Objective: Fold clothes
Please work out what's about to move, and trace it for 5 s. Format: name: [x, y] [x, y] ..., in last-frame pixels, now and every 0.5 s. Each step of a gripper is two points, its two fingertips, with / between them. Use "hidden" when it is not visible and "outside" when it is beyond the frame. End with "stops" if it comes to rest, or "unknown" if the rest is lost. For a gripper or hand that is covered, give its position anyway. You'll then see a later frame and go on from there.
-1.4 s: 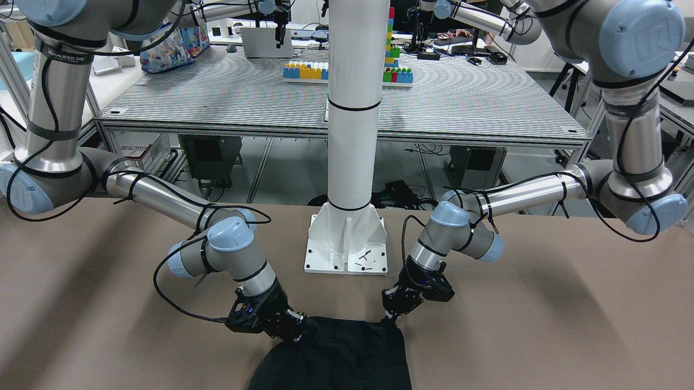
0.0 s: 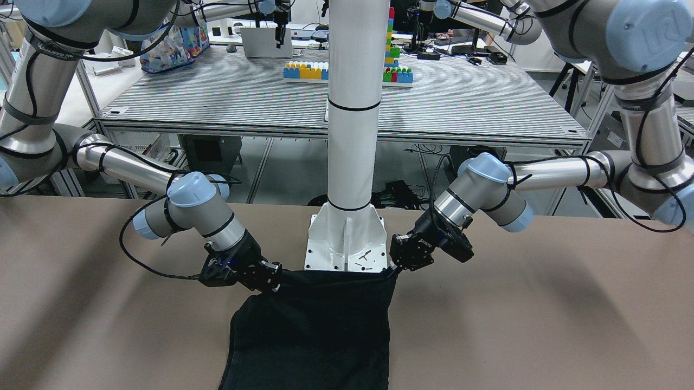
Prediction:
black garment: [313, 335] [312, 351] [320, 367] [325, 382] [317, 386] hidden hidden hidden hidden [302, 388] [289, 387]
left gripper: [273, 289]/[279, 283] [276, 322]/[282, 316] [275, 358]/[280, 353] [273, 389]/[279, 385] outside outside outside outside outside outside outside
right gripper: [393, 268]/[397, 273] [387, 315]/[391, 320] [385, 353]/[390, 357] [384, 386]/[389, 389] outside outside outside outside outside outside outside

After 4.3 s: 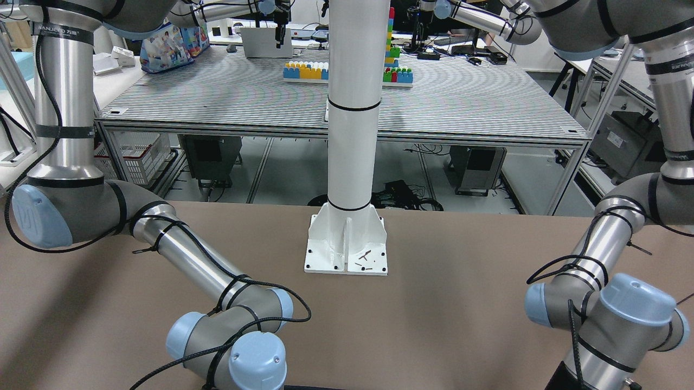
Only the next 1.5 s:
black garment: [308, 388] [295, 387] [282, 387] [271, 387]

